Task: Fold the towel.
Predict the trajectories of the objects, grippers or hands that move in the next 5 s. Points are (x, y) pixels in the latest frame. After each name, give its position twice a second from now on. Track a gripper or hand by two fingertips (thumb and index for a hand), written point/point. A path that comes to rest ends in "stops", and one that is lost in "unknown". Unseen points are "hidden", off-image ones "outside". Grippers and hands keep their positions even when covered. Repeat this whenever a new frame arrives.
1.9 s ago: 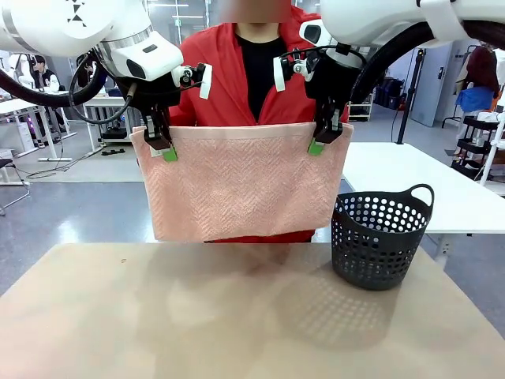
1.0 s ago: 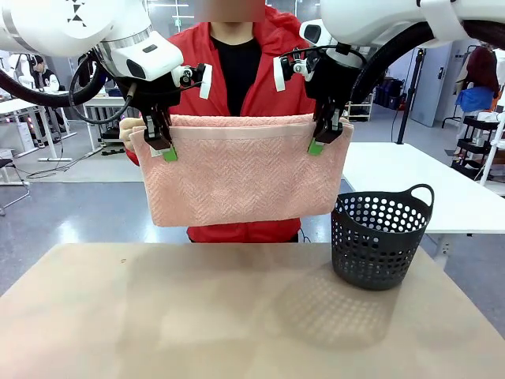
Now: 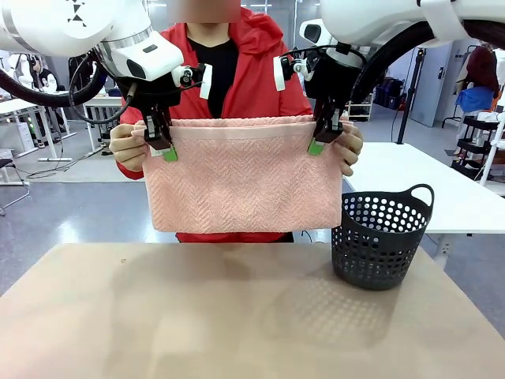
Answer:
pink towel: (245, 175) (245, 174) (247, 171) (238, 169) (223, 214) (214, 280) (216, 279) (231, 275) (256, 277) (256, 279) (250, 284)
hand on the left: (144, 126)/(145, 140) (144, 127)/(148, 142) (148, 126)/(151, 138) (146, 137)/(147, 153) (148, 196)/(137, 215) (150, 272)/(128, 284) (174, 259)/(149, 260) (215, 235)/(203, 239) (279, 246)/(271, 255) (259, 236)/(253, 250) (188, 224)/(183, 230)
hand on the right: (339, 123)/(335, 138) (340, 124)/(335, 137) (339, 123)/(332, 132) (329, 124)/(319, 132) (300, 179)/(301, 193) (280, 263)/(296, 282) (274, 257)/(290, 263) (281, 256)/(292, 265) (287, 254)/(292, 265) (285, 257)/(293, 267) (274, 263)/(288, 273)
robot's left gripper: (173, 159)/(173, 158) (171, 164)/(174, 147) (164, 142)/(164, 125) (101, 90)/(80, 69) (26, 108)/outside stops
robot's right gripper: (312, 152)/(313, 153) (312, 144)/(314, 158) (325, 111)/(325, 130) (400, 56)/(384, 70) (468, 66)/(436, 70) stops

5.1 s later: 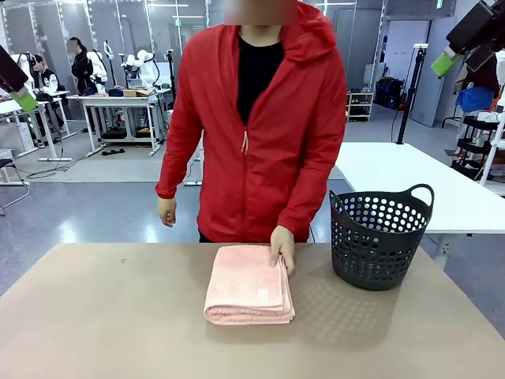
pink towel: (249, 285) (243, 312) (242, 317) stops
black perforated basket: (379, 239) (379, 239) (379, 239) (378, 238) (376, 232) (403, 161) (391, 154) (382, 149) stops
hand on the left: (174, 221)/(169, 226) (155, 239)/(148, 244) (163, 243)/(155, 249) (179, 243)/(171, 251) (196, 242)/(188, 250) (256, 242)/(249, 250) (293, 227)/(285, 234) (324, 216)/(315, 222) (324, 220)/(315, 227) (326, 224)/(317, 230) (332, 225)/(323, 232)
hand on the right: (272, 265)/(287, 274) (268, 282)/(285, 291) (298, 248)/(304, 259) (328, 209)/(328, 219) (329, 194)/(346, 196) (368, 144)/(368, 158) (363, 137)/(362, 151) (355, 139)/(353, 152) (334, 174)/(331, 186) (318, 203)/(313, 212) outside
robot's left gripper: (28, 108)/outside (28, 108)/outside (28, 108)/outside (47, 125)/(11, 121) (98, 207)/(70, 213) (137, 267)/(117, 279) (195, 295)/(176, 307) (207, 301)/(190, 316) (214, 298)/(199, 314) (218, 305)/(215, 308) (219, 305)/(216, 308)

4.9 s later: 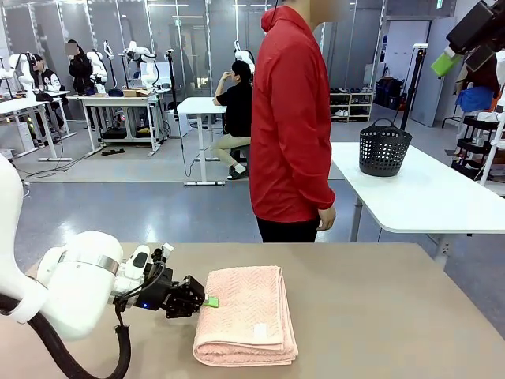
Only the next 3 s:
pink towel: (245, 317) (224, 318) (184, 317) (133, 314) (81, 312) (59, 312) (59, 313)
hand on the left: (331, 223)/(322, 230) (336, 232)/(328, 239) (335, 230)/(328, 238) (332, 222)/(324, 229) (328, 213)/(320, 221) stops
robot's left gripper: (219, 305)/(215, 309) (210, 302)/(208, 304) (148, 300)/(146, 303) (64, 297)/(62, 299) (35, 289)/(29, 295) (24, 285)/(4, 301) (14, 274)/outside

